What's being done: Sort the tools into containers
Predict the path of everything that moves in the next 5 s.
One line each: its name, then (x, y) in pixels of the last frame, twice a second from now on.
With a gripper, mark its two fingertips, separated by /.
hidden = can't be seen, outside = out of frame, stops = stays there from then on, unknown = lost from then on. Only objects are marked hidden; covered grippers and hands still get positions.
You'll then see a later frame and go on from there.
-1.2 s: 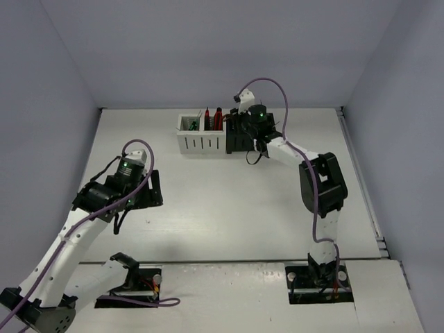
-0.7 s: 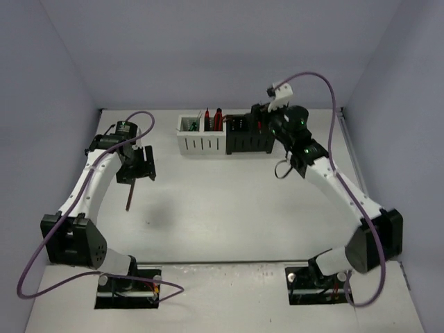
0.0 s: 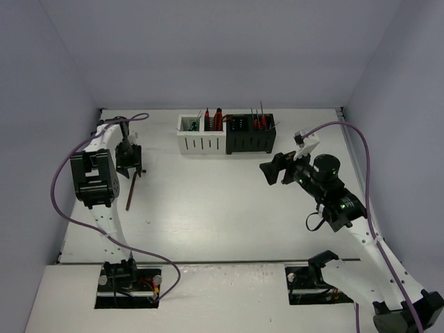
copper-colored hex key: (132, 188) (134, 187) (146, 155) (185, 159) (190, 162) (190, 161) (197, 155) (233, 123) (241, 113) hidden (230, 121)
robot's left gripper: (131, 178)/(139, 176) (134, 181)/(134, 180) (144, 145)/(144, 145) (184, 147)/(184, 147) (191, 150)/(191, 150) (192, 150)/(192, 150) (193, 150)/(194, 151) (171, 152)/(190, 157) (145, 183)/(165, 185) (138, 187)/(158, 188) (121, 179)/(145, 177)
robot's right gripper: (262, 164)/(279, 158) (262, 169)/(280, 162) (249, 170)/(268, 162) (218, 149)/(235, 138) (198, 144)/(214, 136) (198, 143)/(206, 139) (198, 141)/(199, 141) (234, 114)/(235, 114) (244, 93)/(245, 93) (234, 118)/(239, 115) (253, 112)/(279, 105)

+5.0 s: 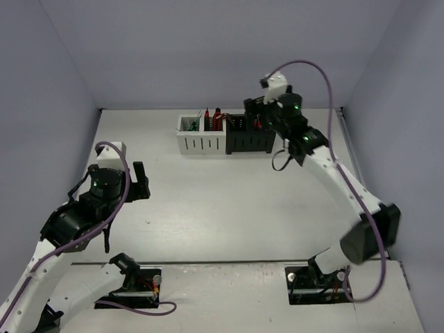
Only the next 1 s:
robot's left gripper: (123, 179)/(146, 178) (96, 174)/(123, 171) (101, 170)/(128, 168)
robot's right gripper: (247, 114)/(272, 105) (317, 142)/(349, 144) (315, 148)/(345, 153)

